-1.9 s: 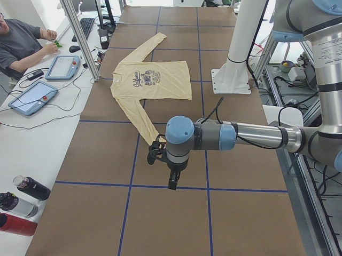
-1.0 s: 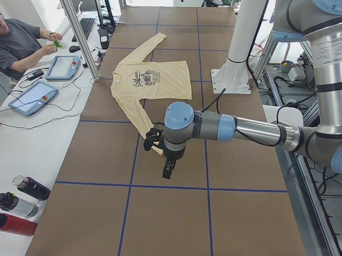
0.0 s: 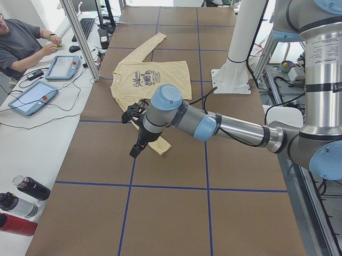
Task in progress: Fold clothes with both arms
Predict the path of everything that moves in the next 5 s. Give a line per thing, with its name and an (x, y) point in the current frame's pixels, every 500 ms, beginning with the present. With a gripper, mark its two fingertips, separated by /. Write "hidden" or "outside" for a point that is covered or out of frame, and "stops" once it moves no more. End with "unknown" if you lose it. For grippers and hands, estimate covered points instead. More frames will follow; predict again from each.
robot's left gripper: (134, 156)/(147, 141) (123, 151)/(137, 138) stops
robot's right gripper: outside (169, 4)/outside (162, 16)/(160, 12) (158, 29)/(157, 25) (158, 33)/(157, 29) (159, 34)/(158, 31) (160, 35)/(159, 32) (160, 35)/(159, 33) (160, 35)/(160, 34) (157, 34)/(157, 34) (148, 34)/(148, 34)

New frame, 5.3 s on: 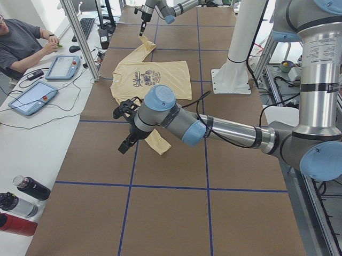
robot's left gripper: (123, 151)/(137, 137) (123, 151)/(137, 138) (123, 153)/(137, 139) (122, 155)/(135, 140) (122, 155)/(135, 140) (122, 154)/(135, 140) (123, 151)/(136, 137) (135, 148)/(145, 134) (147, 152)/(154, 137) (150, 156)/(156, 143) (150, 153)/(155, 143)
robot's right gripper: (141, 37)/(141, 37) (134, 50)/(134, 50) (126, 67)/(127, 67) (125, 79)/(125, 79) (128, 84)/(128, 84) (126, 84)/(129, 78) (127, 72)/(130, 64) (137, 56)/(138, 49) (151, 31)/(150, 26) (161, 15)/(158, 10) (163, 10)/(160, 6)

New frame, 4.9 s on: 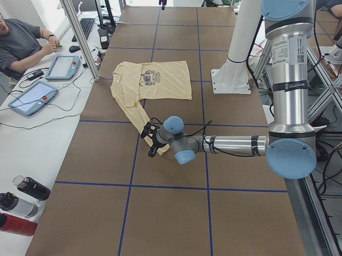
yellow long-sleeved shirt: (147, 88) (147, 88) (147, 88) (147, 88) (147, 88) (147, 88) (147, 86) (148, 84) (149, 82) stops
robot's left gripper: (150, 154)/(155, 143) (152, 152)/(157, 143) (155, 153)/(159, 146) (157, 153)/(159, 150) (158, 149)/(159, 149) (156, 136)/(156, 135) (138, 107)/(138, 107) (131, 77)/(131, 76) (128, 57)/(128, 57) (132, 52)/(132, 52) (131, 52)/(131, 52)

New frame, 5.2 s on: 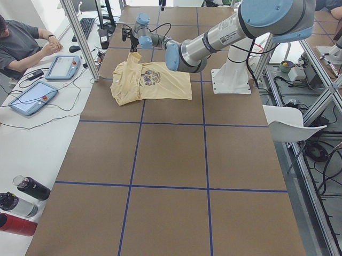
robot's left gripper: (132, 52)/(132, 52) (134, 55)/(133, 48) (140, 54)/(141, 44) (153, 66)/(155, 56) (176, 82)/(178, 71) (185, 94)/(187, 83) (190, 97)/(190, 88) (191, 98)/(191, 91) (190, 98)/(190, 92) stops
robot's right gripper: (163, 11)/(160, 6) (163, 11)/(160, 6) (162, 12)/(160, 8) (165, 23)/(164, 19) (175, 40)/(176, 35) (182, 48)/(182, 42) stops

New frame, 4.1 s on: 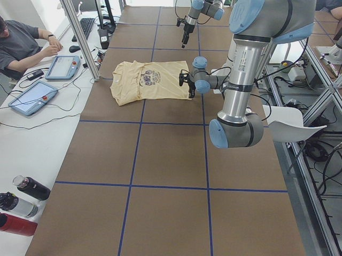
robot's left gripper: (190, 98)/(190, 92) (189, 98)/(189, 93) (189, 99)/(189, 94) (190, 100)/(190, 95) (189, 98)/(189, 97) (189, 94)/(189, 94) (188, 93)/(188, 93) stops
robot's right gripper: (183, 48)/(183, 43) (183, 48)/(183, 43) (183, 48)/(183, 43) (183, 48)/(183, 43) (183, 48)/(183, 43) (183, 48)/(183, 43) (183, 52)/(183, 46) (183, 57)/(182, 52) (183, 59)/(182, 56) (182, 61)/(182, 58) (182, 62)/(182, 60)

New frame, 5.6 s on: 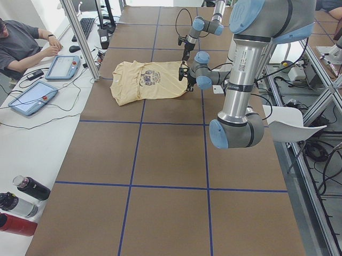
yellow long-sleeved shirt: (149, 81) (149, 81) (155, 79) (165, 76) (171, 75) (173, 77) (175, 79) (174, 80) (171, 80) stops
robot's left gripper: (187, 90)/(187, 90) (187, 90)/(187, 90) (187, 88)/(187, 88) (193, 84)/(193, 84) (223, 76)/(223, 76) (219, 76)/(219, 76) (199, 76)/(199, 76) (185, 74)/(185, 74) (170, 75)/(170, 75) (159, 83)/(159, 83) (157, 92)/(157, 91)
robot's right gripper: (183, 63)/(183, 61) (184, 63)/(184, 62) (184, 61)/(184, 60) (192, 52)/(192, 52) (212, 44)/(212, 44) (206, 42)/(206, 42) (188, 46)/(188, 46) (173, 45)/(173, 45) (163, 49)/(163, 49) (158, 53)/(158, 53) (157, 54)/(157, 54)

